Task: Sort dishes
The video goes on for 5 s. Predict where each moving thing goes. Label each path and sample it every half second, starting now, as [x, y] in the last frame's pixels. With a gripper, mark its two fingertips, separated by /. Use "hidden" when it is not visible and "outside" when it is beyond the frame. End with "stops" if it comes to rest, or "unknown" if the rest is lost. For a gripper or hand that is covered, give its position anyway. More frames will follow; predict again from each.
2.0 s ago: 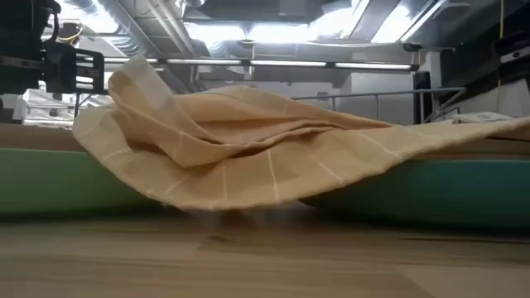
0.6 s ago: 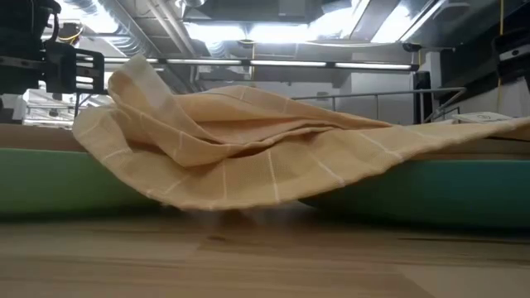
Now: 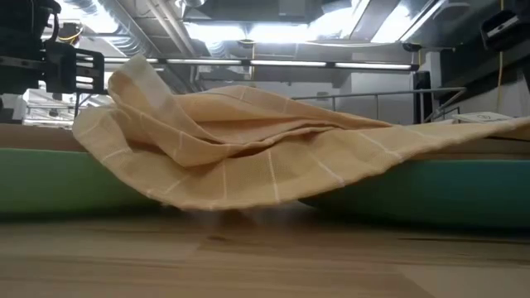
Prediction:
orange checked towel: [273, 147] [273, 147] [273, 147] [273, 148] [271, 152] [265, 149] [286, 118] [306, 87] [387, 62] [468, 37] [511, 79]
robot's right gripper: outside outside outside [312, 97]/[301, 99] [327, 122]/[312, 124] [315, 173]/[305, 165] [305, 160]/[304, 160] [263, 71]/[263, 71] outside outside outside

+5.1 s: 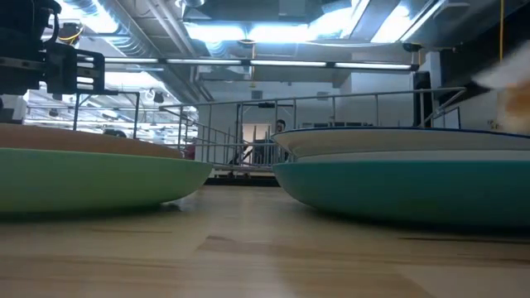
orange checked towel: [518, 91] [522, 127] hidden hidden hidden hidden hidden hidden hidden hidden hidden
robot's left gripper: [49, 74]/outside [49, 74]/outside [49, 74]/outside [49, 74]/outside [49, 74]/outside [49, 74]/outside [57, 75]/outside [84, 22]/[37, 18] outside [93, 19]/outside outside
robot's right gripper: outside outside outside outside outside outside outside/[491, 0] outside [351, 15]/[358, 35] [281, 18]/[291, 42] [267, 23]/[279, 48]

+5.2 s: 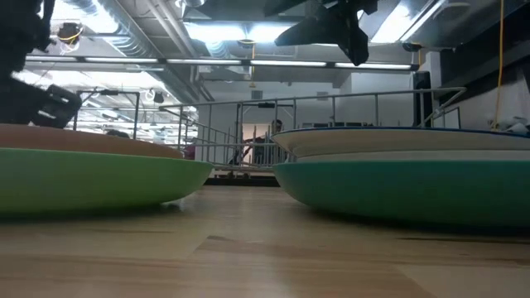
orange divided plate: [60, 147] [68, 142] [75, 145] [75, 141] [77, 133] [84, 123] [94, 114] [96, 111] [97, 110] [123, 114] [150, 118]
peach plate: hidden hidden [70, 157] [63, 152] [69, 153] [80, 153] [90, 150] [91, 149] [92, 149] [127, 147] [177, 149]
robot's left gripper: outside outside outside outside outside [23, 79]/[23, 79] [39, 69]/[39, 69] [39, 68]/[38, 68] [39, 68]/[39, 68] [40, 67]/[40, 67] [43, 69]/[33, 64]
robot's right gripper: [264, 15]/[276, 42] [264, 15]/[276, 42] [264, 15]/[276, 43] [264, 15]/[276, 43] [240, 36]/[253, 58] [200, 49]/[215, 67] [135, 63]/[153, 74] [119, 84]/[137, 94] [124, 94]/[139, 104] [127, 96]/[133, 101] [125, 91]/[126, 93]

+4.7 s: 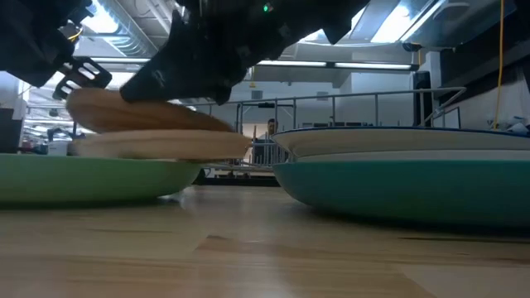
orange divided plate: [149, 118] [150, 118] [147, 118] [142, 112] [134, 112] [142, 78] [166, 18] [197, 2] [228, 27] [249, 63] [255, 88]
peach plate: [161, 146] [187, 151] [186, 147] [169, 147] [128, 162] stops
robot's left gripper: [37, 66]/[36, 66] [69, 62]/[47, 52] [86, 106]/[51, 102] [83, 107]/[63, 108] [69, 99]/[68, 98] [85, 36]/[85, 36] outside outside outside [251, 31]/[251, 31] [253, 58]/[253, 58]
robot's right gripper: [125, 93]/[126, 94] [125, 92]/[126, 92] [120, 82]/[121, 83] [108, 59]/[110, 60] [100, 29]/[102, 31] outside outside outside outside [290, 31]/[295, 31] [296, 75]/[299, 74]

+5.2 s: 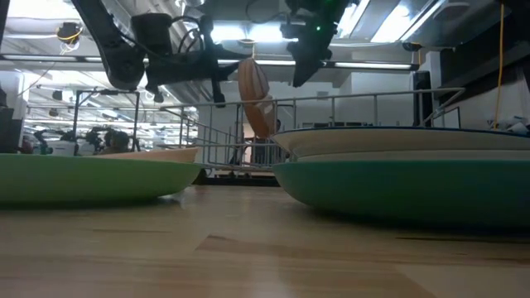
orange divided plate: [257, 99] [256, 127] stops
peach plate: [124, 163] [124, 163] [124, 163] [124, 163] [124, 163] [124, 163] [124, 163] [124, 163] [127, 161] [132, 146] [162, 101]
light green plate: [68, 178] [68, 178] [68, 178] [68, 178] [68, 178] [68, 178] [68, 178] [68, 178] [77, 178] [83, 178] [84, 178]
robot's left gripper: [253, 62]/[252, 61] [250, 91]/[251, 86] [241, 99]/[244, 89] [239, 44]/[237, 33] outside [131, 85]/[115, 64] [94, 130]/[70, 123] [62, 158]/[33, 156] [78, 180]/[57, 183] [76, 168]/[75, 168] [122, 24]/[122, 24]
robot's right gripper: [296, 85]/[299, 84] [292, 89]/[296, 89] [288, 87]/[291, 88] [288, 87]/[291, 88] [281, 78]/[283, 79] [272, 54]/[272, 57] [270, 28]/[270, 32] [270, 20]/[270, 25] [270, 20]/[270, 25] [270, 22]/[270, 25] [280, 4]/[281, 3]

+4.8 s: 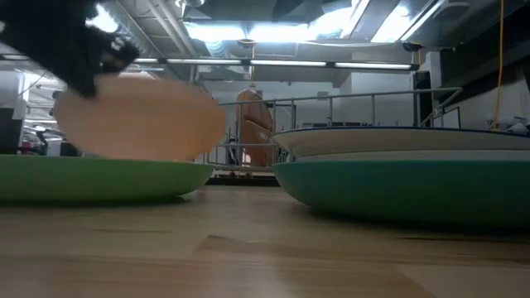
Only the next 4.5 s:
peach plate: [139, 118] [197, 75] [254, 31] [279, 45] [277, 80] [285, 71] [287, 101] [287, 107] stops
robot's left gripper: [98, 89]/[97, 89] outside outside [276, 3]/[276, 3] [273, 38]/[273, 38] [278, 28]/[278, 28] [287, 56]/[287, 56] [285, 65]/[286, 64] stops
robot's right gripper: [274, 19]/[275, 20] outside outside [324, 24]/[329, 23] [323, 67]/[328, 65] [318, 77]/[323, 75] [316, 76]/[321, 73] [316, 81]/[320, 80] [297, 74]/[299, 75] [294, 66]/[295, 65]

